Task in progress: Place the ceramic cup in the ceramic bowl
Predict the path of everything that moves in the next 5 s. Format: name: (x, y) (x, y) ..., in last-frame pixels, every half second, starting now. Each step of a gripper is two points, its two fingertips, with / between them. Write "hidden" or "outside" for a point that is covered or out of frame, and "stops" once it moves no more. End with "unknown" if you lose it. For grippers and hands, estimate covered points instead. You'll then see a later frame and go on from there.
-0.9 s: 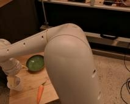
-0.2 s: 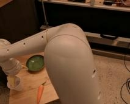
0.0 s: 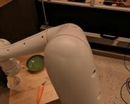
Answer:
white cup: (15, 84) (15, 84) (15, 84) (15, 84) (15, 84) (15, 84) (15, 84) (15, 84) (15, 84) (16, 84) (16, 80)
robot's right gripper: (14, 87)/(25, 70) (14, 87)/(25, 70) (14, 87)/(25, 70) (18, 83)/(27, 66) (27, 74)/(34, 57) (22, 75)/(30, 59) (8, 76)/(20, 62) (8, 80)/(21, 66) (9, 85)/(22, 71) (16, 83)/(22, 75) (18, 77)/(19, 77)

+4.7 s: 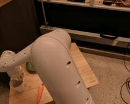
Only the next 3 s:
white cup: (17, 85) (15, 76) (13, 68) (25, 58) (29, 59) (30, 62) (32, 62)
robot's right gripper: (18, 80)/(21, 76) (18, 75)/(18, 74) (16, 63)/(17, 63) (26, 52)/(27, 51) (33, 54)/(33, 54) (33, 58)/(35, 57) (31, 59)/(40, 56)

